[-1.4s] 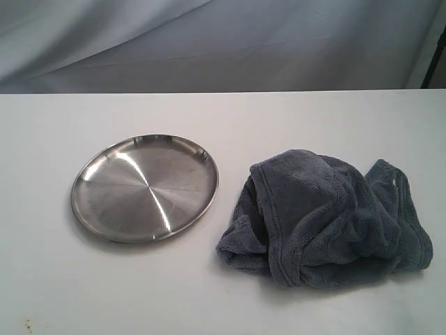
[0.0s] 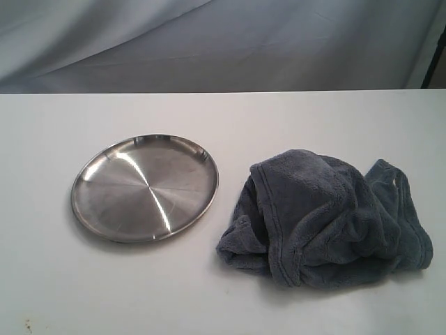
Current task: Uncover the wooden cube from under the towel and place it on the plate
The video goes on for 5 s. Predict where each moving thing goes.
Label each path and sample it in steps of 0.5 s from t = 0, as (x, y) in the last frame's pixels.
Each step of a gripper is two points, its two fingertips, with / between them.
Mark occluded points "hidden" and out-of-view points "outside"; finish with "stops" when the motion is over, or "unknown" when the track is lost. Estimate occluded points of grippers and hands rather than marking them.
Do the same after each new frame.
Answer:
robot's right gripper: outside outside outside (352, 124)/(352, 124) (344, 159)/(344, 159) (261, 153)/(261, 153) (351, 201)/(351, 201) (324, 183)/(324, 183) (319, 202)/(351, 155) (314, 198)/(353, 145) (313, 215)/(350, 166)

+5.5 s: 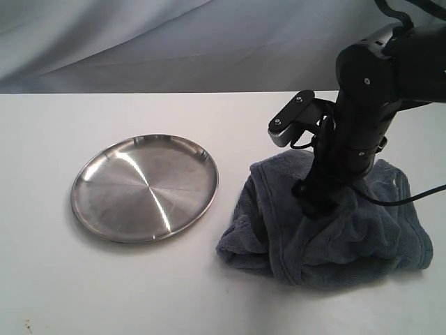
grey towel: (325, 221) (326, 221) (326, 220) (326, 219) (326, 214) (328, 208) (327, 184) (341, 135) (296, 97) (299, 99) (318, 110)
wooden cube: hidden hidden hidden hidden (311, 213) (310, 217) (305, 254) (309, 261) stops
robot's right gripper: (311, 213)/(347, 167) (324, 212)/(347, 182) (327, 208)/(349, 180) (324, 205)/(346, 179) (328, 179)/(330, 177) (333, 162)/(334, 160) (352, 65)/(355, 62) outside outside outside outside

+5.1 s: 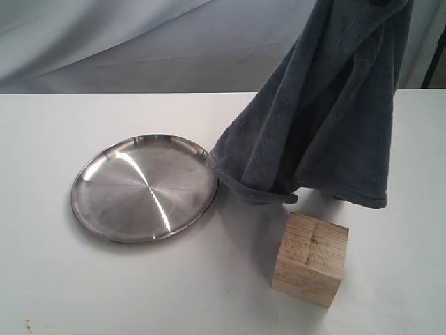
grey towel: (322, 112) (337, 101) (325, 134) (321, 153) stops
robot's right gripper: outside outside (365, 80)/(367, 79) (321, 168)/(323, 167) (316, 194)/(336, 177) (303, 206)/(338, 173) (308, 180)/(345, 143) (295, 195)/(295, 194) (319, 222)/(319, 222) (306, 251)/(317, 228) (284, 270)/(311, 197)

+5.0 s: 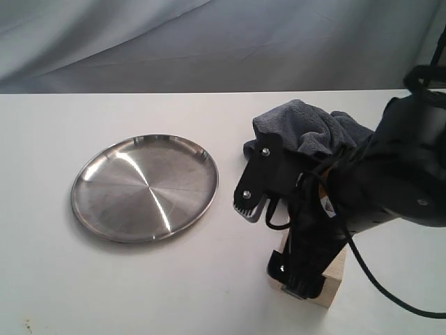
wooden cube: (311, 260) (311, 260) (311, 260) (311, 260) (311, 260) (312, 261) (302, 247) (263, 190) (227, 138) (185, 151) (140, 151)
robot's right gripper: (280, 267)/(308, 193) (314, 269)/(339, 200) (303, 277)/(323, 211) (295, 284)/(315, 222) (298, 276)/(313, 226) (300, 279)/(315, 229) (293, 273)/(309, 224) (246, 199)/(275, 159) (211, 149)/(247, 110) (167, 163)/(198, 125) (119, 155)/(148, 122)

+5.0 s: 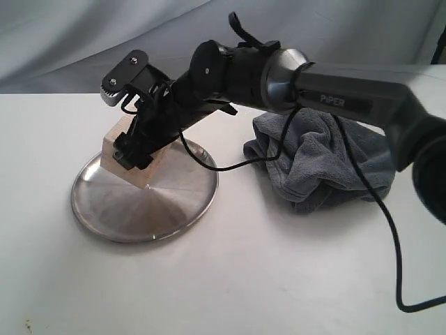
wooden cube: (137, 151) (156, 165) (158, 167) (154, 166) (151, 166) stops
robot's right gripper: (119, 158)/(148, 124) (146, 177)/(171, 144) (139, 171)/(166, 138) (135, 173)/(163, 143) (124, 170)/(159, 141) (119, 168)/(159, 136) (103, 112)/(147, 74) (116, 96)/(144, 68) (126, 43)/(151, 20) outside outside

